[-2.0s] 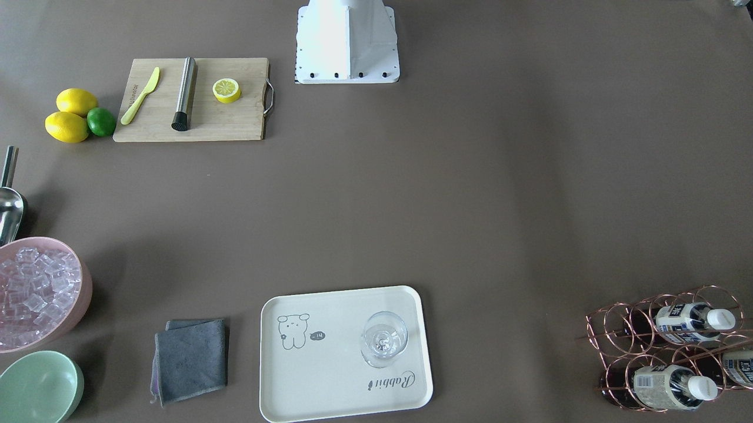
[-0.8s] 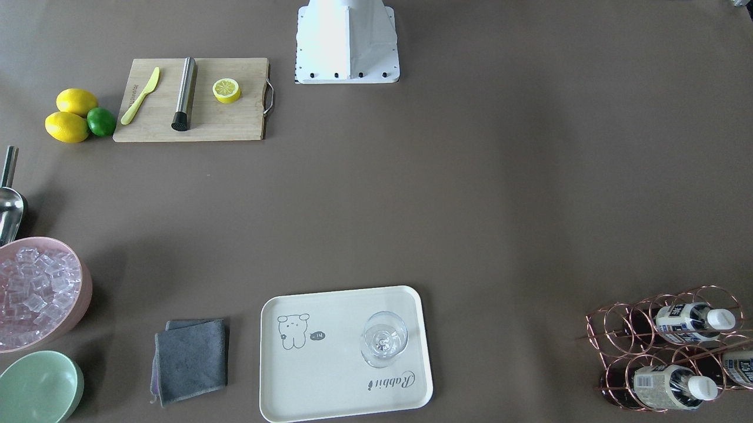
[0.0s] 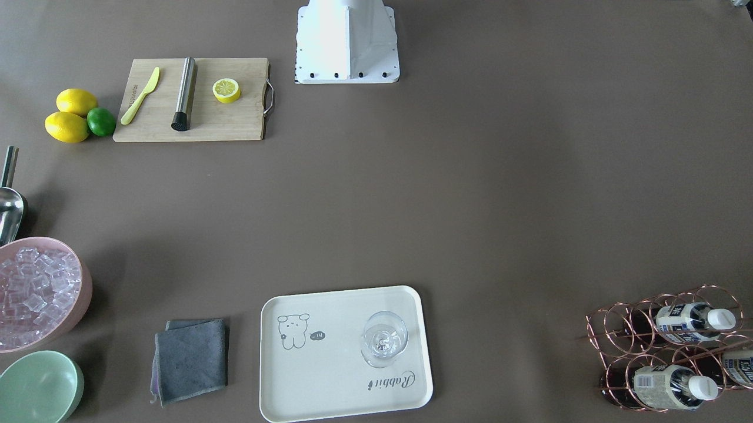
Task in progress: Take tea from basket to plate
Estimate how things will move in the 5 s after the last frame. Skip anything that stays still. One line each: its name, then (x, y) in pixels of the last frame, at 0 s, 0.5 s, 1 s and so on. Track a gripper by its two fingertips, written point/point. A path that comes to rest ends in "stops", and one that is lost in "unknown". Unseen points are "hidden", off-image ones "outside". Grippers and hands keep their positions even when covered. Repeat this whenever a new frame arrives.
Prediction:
copper wire basket: (678, 349) (678, 349) (678, 349) (678, 349) (678, 349) (678, 349) (678, 349) (678, 349) (678, 349) (674, 334) (667, 303)
tea bottle with white cap: (660, 387) (660, 387) (660, 387) (660, 387) (660, 387) (660, 387) (660, 387) (660, 387) (660, 386) (657, 369) (651, 336)
tea bottle with white cap: (681, 323) (681, 323) (681, 323) (681, 323) (681, 323) (681, 323) (681, 323) (681, 323) (680, 322) (679, 305) (676, 271)
tea bottle with white cap: (739, 369) (739, 369) (739, 369) (739, 369) (739, 369) (739, 369) (739, 369) (739, 369) (739, 368) (738, 353) (737, 323)

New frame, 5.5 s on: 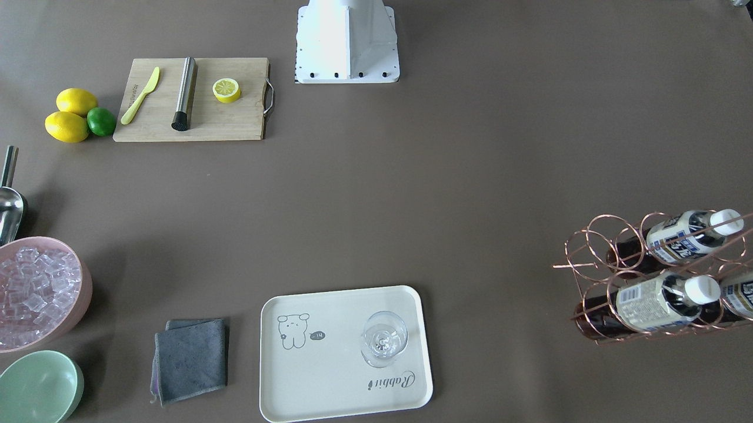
copper wire basket: (661, 275) (628, 219) (596, 164) (547, 127) (466, 127) (398, 127) (376, 125) (362, 128) (353, 131) stops
tea bottle with white cap: (646, 305) (610, 249) (574, 193) (520, 155) (432, 153) (357, 150) (334, 146) (320, 146) (310, 147) stops
tea bottle with white cap: (674, 241) (639, 186) (603, 130) (552, 96) (468, 101) (398, 105) (376, 106) (363, 109) (354, 112) stops
tea bottle with white cap: (737, 296) (703, 235) (669, 174) (616, 135) (524, 138) (446, 141) (421, 143) (406, 149) (396, 152) stops
robot's left gripper: outside outside outside/(741, 38) (621, 54)/(610, 41) (477, 66)/(471, 54) (402, 69)/(398, 57) (373, 77)/(371, 66) (357, 78)/(355, 67) (355, 87)/(353, 75) stops
robot's right gripper: outside outside outside outside outside outside (66, 178)/(17, 189) (179, 172)/(129, 177) (261, 143)/(213, 142) (299, 133)/(253, 132) (320, 126)/(278, 127)

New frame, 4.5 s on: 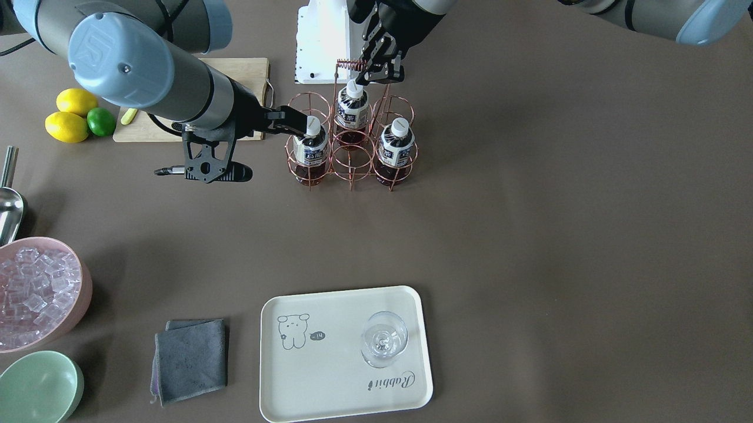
copper wire basket: (352, 134) (352, 134) (352, 134) (352, 134) (352, 134) (351, 134) (350, 134) (349, 133) (375, 136) (408, 140) (548, 191)
tea bottle with white cap: (309, 150) (309, 150) (310, 150) (310, 150) (310, 149) (306, 143) (303, 147) (298, 215) (289, 266) (279, 314) (289, 332)
tea bottle with white cap: (351, 113) (352, 113) (351, 113) (351, 113) (350, 113) (349, 113) (348, 113) (348, 114) (377, 114) (411, 114) (548, 160)
tea bottle with white cap: (394, 150) (395, 151) (395, 151) (394, 151) (394, 150) (395, 150) (395, 149) (395, 151) (429, 154) (470, 156) (616, 189)
robot's left gripper: (355, 92)/(353, 81) (355, 92)/(353, 81) (354, 89)/(353, 77) (353, 88)/(351, 77) (352, 88)/(351, 76) (352, 87)/(350, 75) (353, 87)/(351, 76) (353, 83)/(351, 72) (367, 63)/(365, 51) (456, 68)/(450, 56) (632, 118)/(620, 106)
robot's right gripper: (301, 132)/(255, 132) (320, 126)/(279, 127) (325, 127)/(291, 127) (327, 125)/(301, 126) (323, 127)/(305, 127) (315, 125)/(296, 125) (308, 107)/(288, 107) (307, 179)/(285, 177) (275, 266)/(255, 263) (276, 293)/(255, 293) (289, 308)/(268, 310)

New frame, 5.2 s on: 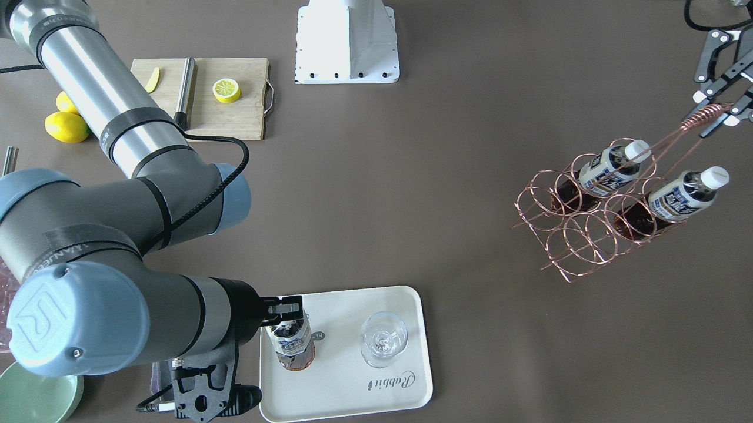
copper wire basket: (602, 210) (654, 256) (683, 297) (680, 333) (675, 358) (663, 355) (659, 355) stops
tea bottle with white cap: (600, 177) (659, 227) (693, 271) (690, 307) (683, 332) (669, 329) (664, 330) stops
tea bottle with white cap: (672, 202) (718, 263) (744, 316) (742, 357) (739, 386) (730, 383) (727, 381) stops
robot's left gripper: (695, 140)/(681, 129) outside outside outside outside outside outside outside outside outside outside
robot's right gripper: (296, 311)/(275, 313) (305, 311)/(283, 315) (307, 310)/(283, 313) (307, 311)/(274, 316) (294, 309)/(255, 315) (237, 289)/(193, 299) (134, 253)/(83, 264) (62, 173)/(3, 180) outside outside outside

